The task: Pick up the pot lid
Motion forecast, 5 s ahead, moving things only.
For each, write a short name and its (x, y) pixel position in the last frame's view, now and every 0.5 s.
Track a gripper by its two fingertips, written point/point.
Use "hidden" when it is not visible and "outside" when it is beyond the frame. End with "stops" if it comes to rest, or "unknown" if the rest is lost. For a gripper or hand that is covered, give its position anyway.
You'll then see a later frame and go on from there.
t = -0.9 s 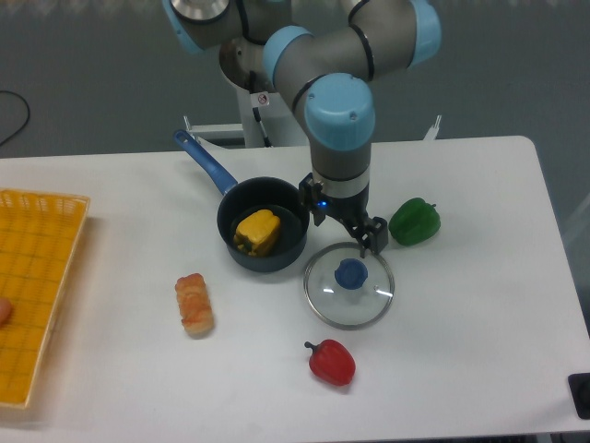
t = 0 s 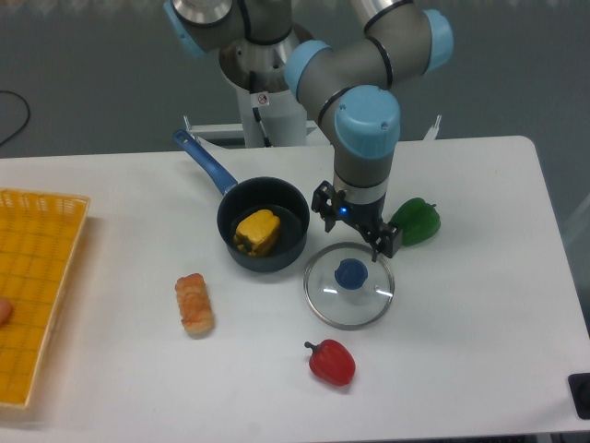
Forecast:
gripper: (376, 256)/(333, 229) (384, 270)/(338, 249) (392, 273)/(347, 254) (385, 291)/(341, 270) (376, 293)/(334, 270) (371, 290)/(330, 267) (371, 286)/(333, 264) (367, 284)/(339, 268) (363, 283)/(343, 271) (365, 283)/(346, 272) (360, 281)/(341, 270)

